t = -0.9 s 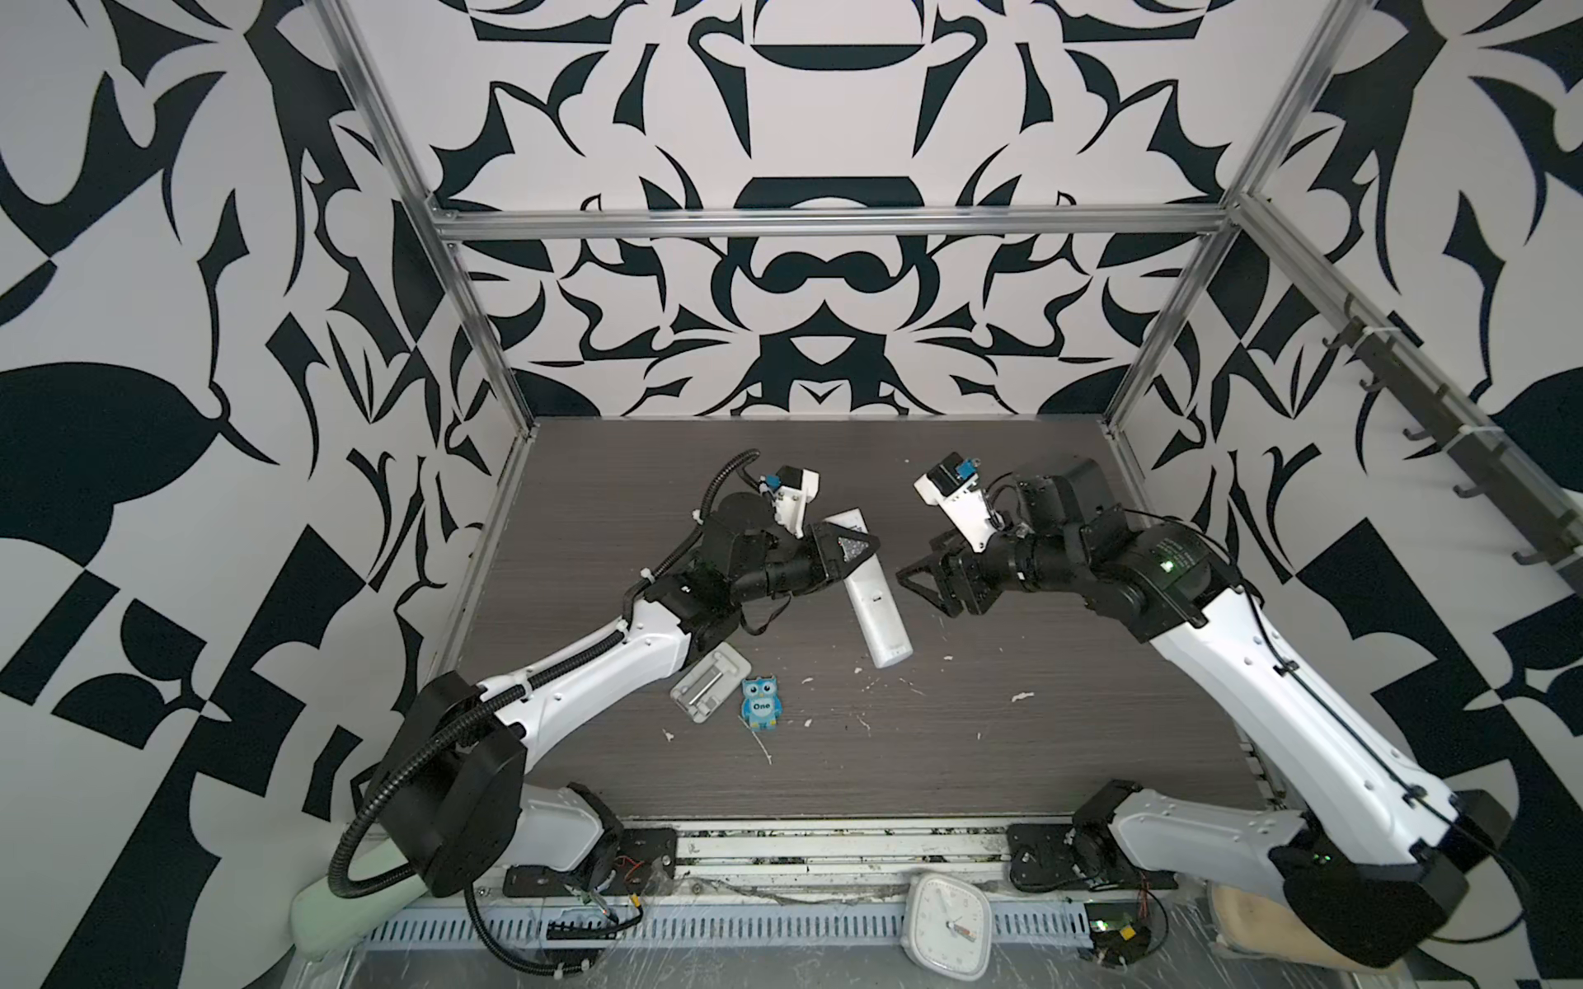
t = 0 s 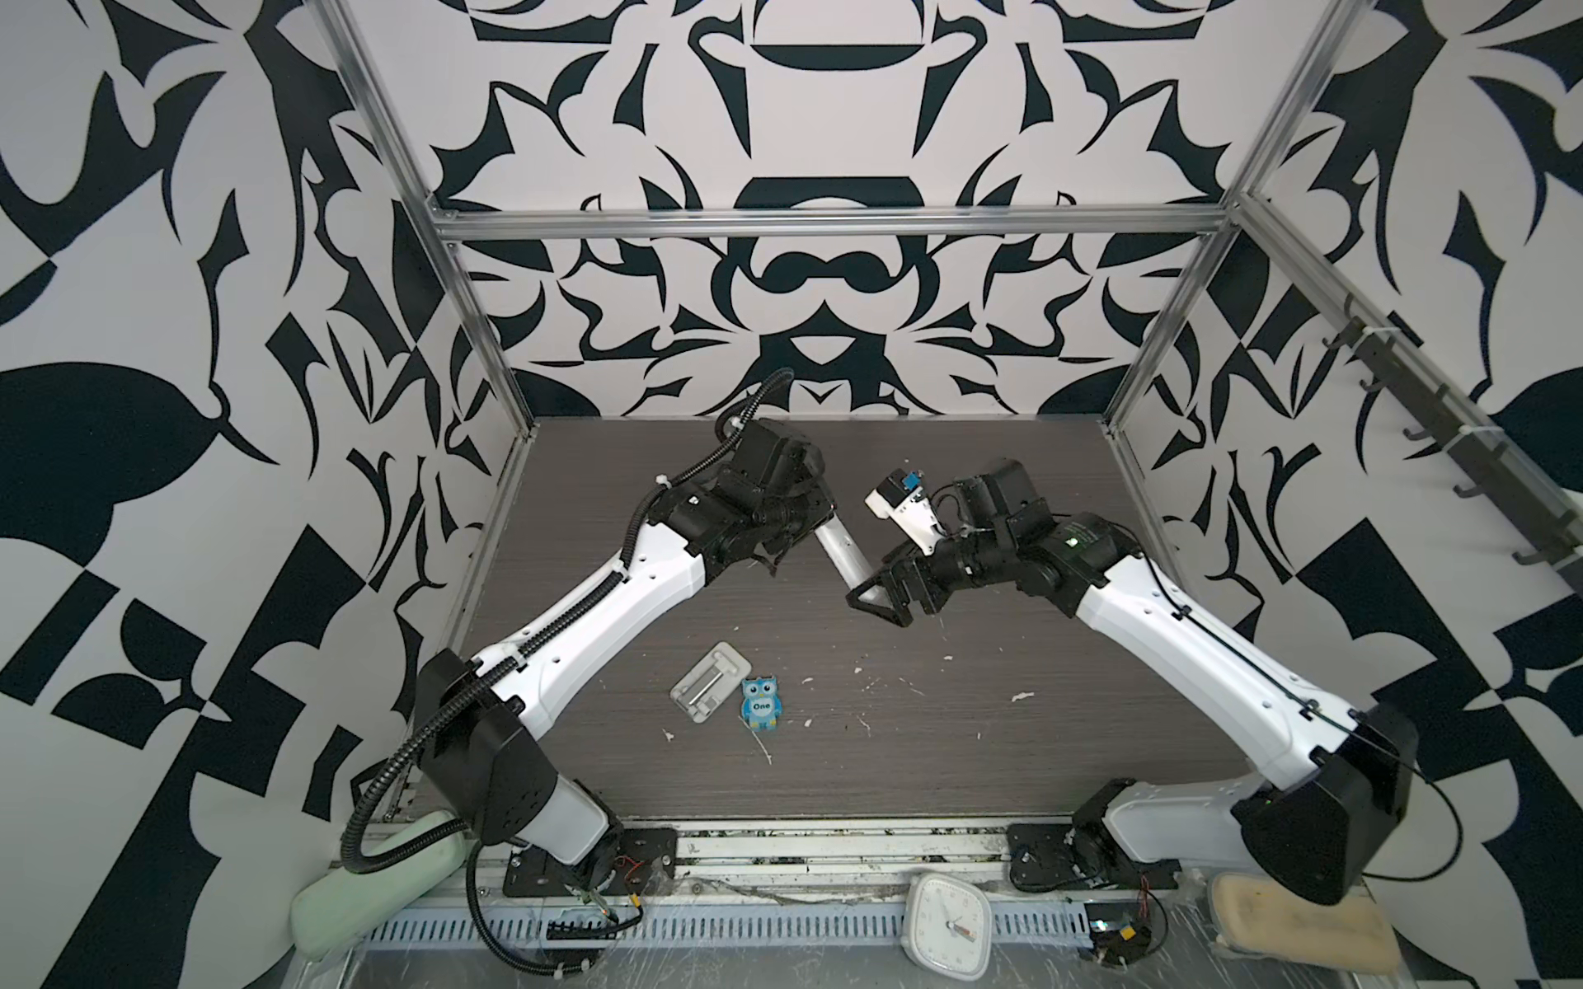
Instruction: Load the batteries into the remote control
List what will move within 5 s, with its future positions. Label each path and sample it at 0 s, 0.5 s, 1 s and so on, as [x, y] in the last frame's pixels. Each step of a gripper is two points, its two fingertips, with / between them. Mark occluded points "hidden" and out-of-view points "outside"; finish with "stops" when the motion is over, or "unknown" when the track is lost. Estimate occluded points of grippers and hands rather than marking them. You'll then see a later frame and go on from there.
white remote control: [846, 554] [844, 550] [841, 547] [841, 542] [847, 541] [853, 532] [853, 537] [832, 558] [824, 578] [826, 594] [831, 608]
robot's left gripper: [819, 506]/[830, 498] [814, 519]/[824, 509] [815, 528]/[824, 517] [810, 538]/[836, 499] [794, 541]/[836, 488] [820, 527]/[860, 481] [838, 518]/[859, 493] [813, 538]/[840, 517] [809, 568]/[839, 559] [803, 601]/[833, 597] [812, 606]/[843, 604]
robot's right gripper: [850, 599]/[885, 564] [840, 602]/[870, 566] [855, 598]/[872, 571] [867, 575]/[874, 562] [872, 576]/[881, 564] [865, 555]/[874, 547] [861, 557]/[871, 550] [868, 566]/[902, 540] [898, 571]/[941, 542] stops

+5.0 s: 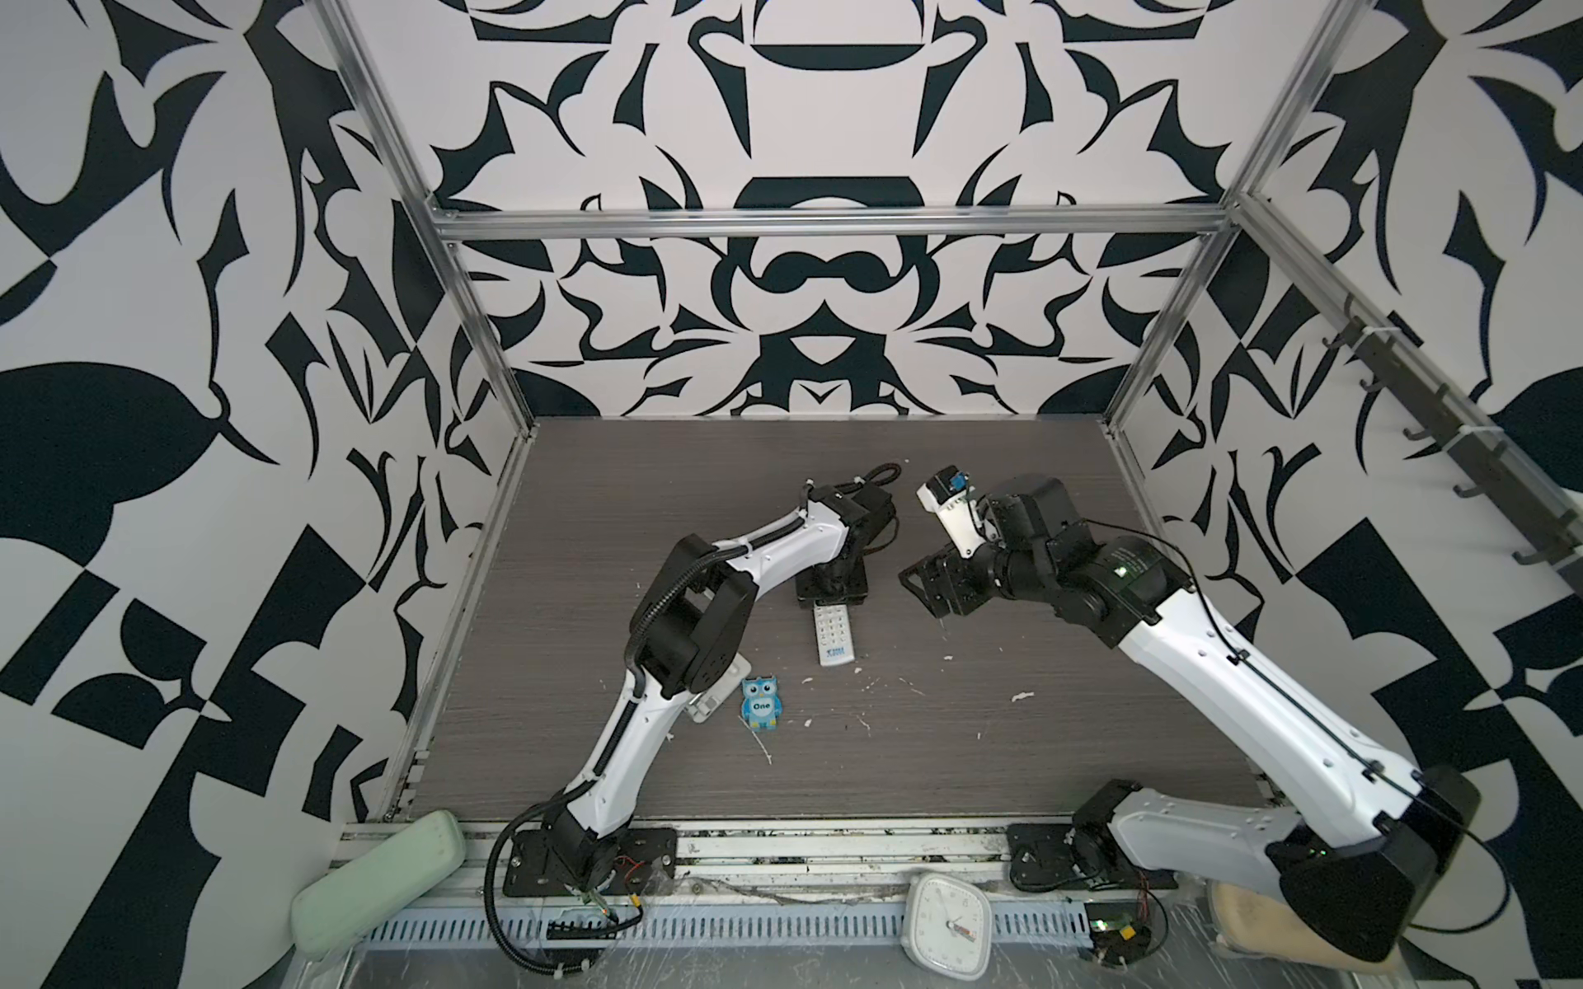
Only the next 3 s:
robot's left gripper: [812, 606]/[843, 604] [813, 607]/[849, 605] [789, 604]/[853, 596] [663, 599]/[735, 582] [554, 626]/[627, 602] [549, 600]/[612, 579] [550, 570]/[612, 551]
robot's right gripper: [902, 577]/[946, 551] [904, 573]/[948, 547] [925, 583]/[985, 558] [974, 591]/[1043, 583] [1011, 607]/[1080, 606] [997, 571]/[1059, 571] [1003, 568]/[1065, 571]

